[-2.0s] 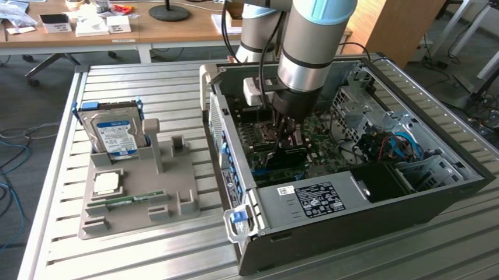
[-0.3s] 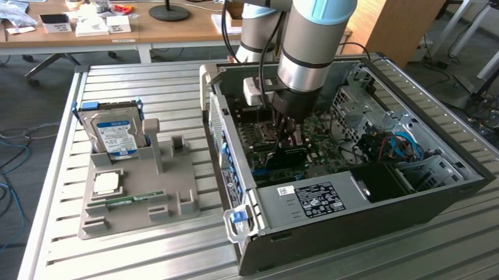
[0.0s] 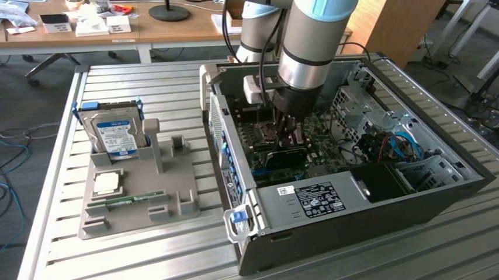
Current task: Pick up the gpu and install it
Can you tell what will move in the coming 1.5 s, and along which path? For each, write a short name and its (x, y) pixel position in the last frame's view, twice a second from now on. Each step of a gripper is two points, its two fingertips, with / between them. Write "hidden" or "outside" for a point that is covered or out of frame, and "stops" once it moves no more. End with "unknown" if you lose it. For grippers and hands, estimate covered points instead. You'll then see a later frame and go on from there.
gripper: (280, 149)/(280, 149) (281, 145)/(281, 146) (282, 141)/(282, 141) (283, 136)/(283, 136)

